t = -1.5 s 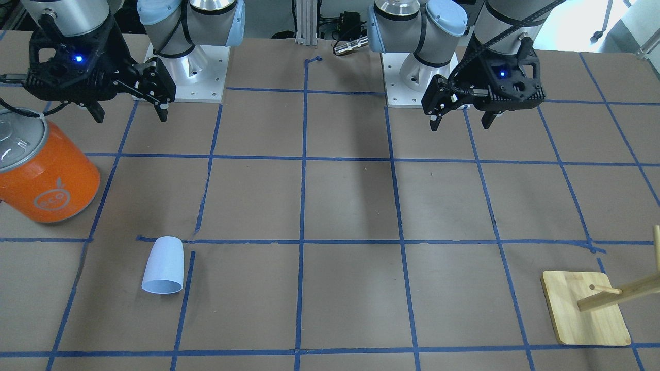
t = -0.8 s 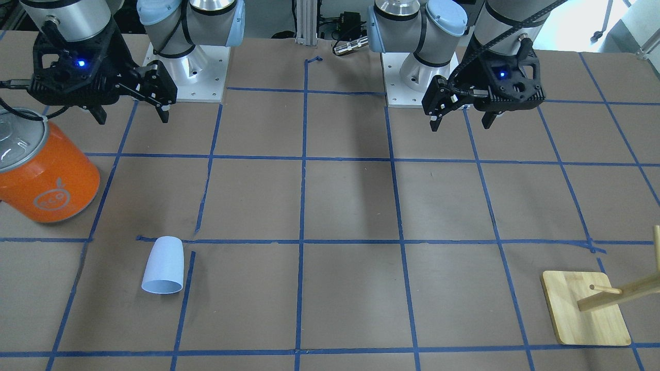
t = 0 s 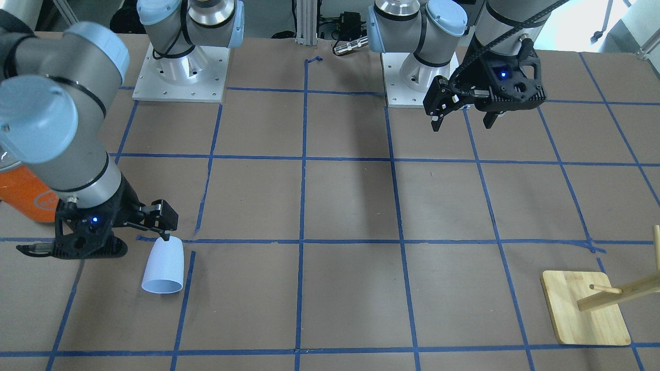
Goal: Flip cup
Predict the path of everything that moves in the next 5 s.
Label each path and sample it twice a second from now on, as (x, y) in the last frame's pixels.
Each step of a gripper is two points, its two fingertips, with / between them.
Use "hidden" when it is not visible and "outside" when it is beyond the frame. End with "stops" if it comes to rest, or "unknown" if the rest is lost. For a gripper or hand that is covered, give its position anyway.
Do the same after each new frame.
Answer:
light blue cup: (163, 266) (163, 266) (163, 266) (163, 266) (164, 265) (164, 265) (226, 260) (275, 255) (298, 250) (319, 246) (324, 248)
robot's left gripper: (483, 126)/(436, 129) (486, 126)/(438, 130) (493, 127)/(445, 132) (489, 130)/(442, 135) (487, 130)/(440, 135) (486, 129)/(440, 134) (488, 129)/(441, 135) (523, 137)/(478, 146) (558, 138)/(514, 149) (566, 138)/(523, 149) (563, 139)/(521, 150)
robot's right gripper: (165, 235)/(113, 237) (171, 272)/(126, 273) (184, 265)/(143, 266) (186, 268)/(145, 270) (185, 275)/(148, 276) (175, 274)/(162, 274) (209, 269)/(196, 273) (288, 247)/(279, 255) (323, 245)/(319, 255) (330, 245)/(328, 255) (330, 239)/(326, 259)

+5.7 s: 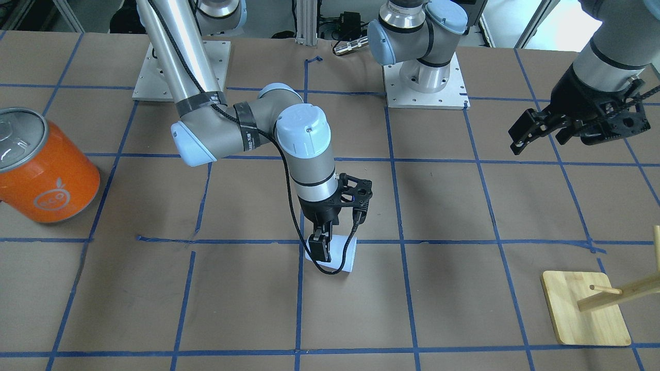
light blue cup: (331, 253) (331, 253) (331, 253) (331, 253) (331, 253) (331, 253) (331, 253) (332, 253) (334, 256) (340, 259) (382, 273)
robot's left gripper: (556, 142)/(514, 151) (545, 147)/(505, 155) (528, 163)/(489, 169) (488, 202)/(449, 203) (442, 237)/(405, 233) (397, 256)/(362, 250) (364, 258)/(330, 251) (359, 250)/(326, 244) (339, 248)/(317, 245) (339, 259)/(336, 259) (361, 268)/(359, 268)
robot's right gripper: (334, 225)/(326, 258) (320, 218)/(307, 252) (276, 203)/(247, 237) (223, 166)/(176, 193) (203, 125)/(147, 135) (179, 122)/(123, 121) (173, 116)/(118, 114) (173, 113)/(117, 111) (173, 113)/(117, 111) (167, 114)/(111, 112) (166, 114)/(109, 112)

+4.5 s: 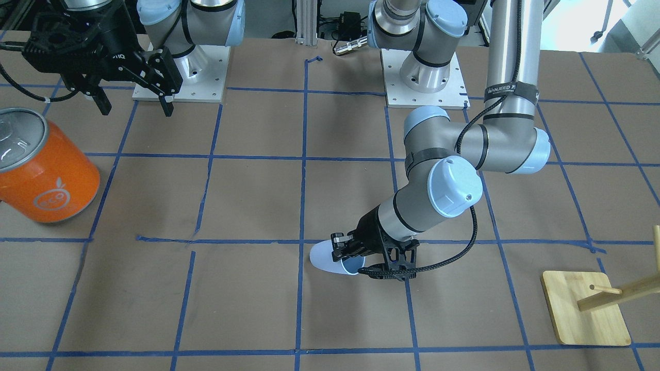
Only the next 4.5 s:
light blue cup: (336, 258) (378, 272) (421, 286) (459, 297) (462, 296) stops
robot's left gripper: (338, 258)/(334, 258) (357, 267)/(355, 267) (412, 287)/(410, 287) (448, 298)/(445, 298) (459, 300)/(457, 301) (458, 303)/(456, 303) (470, 295)/(446, 298) (493, 250)/(447, 256) (507, 180)/(457, 188) (491, 145)/(442, 151)
robot's right gripper: (168, 114)/(111, 112) (166, 114)/(109, 112) (166, 114)/(109, 113) (165, 115)/(107, 113) (160, 115)/(102, 114) (156, 115)/(99, 114) (157, 117)/(100, 116) (153, 117)/(95, 118) (128, 121)/(65, 123) (140, 120)/(79, 124)

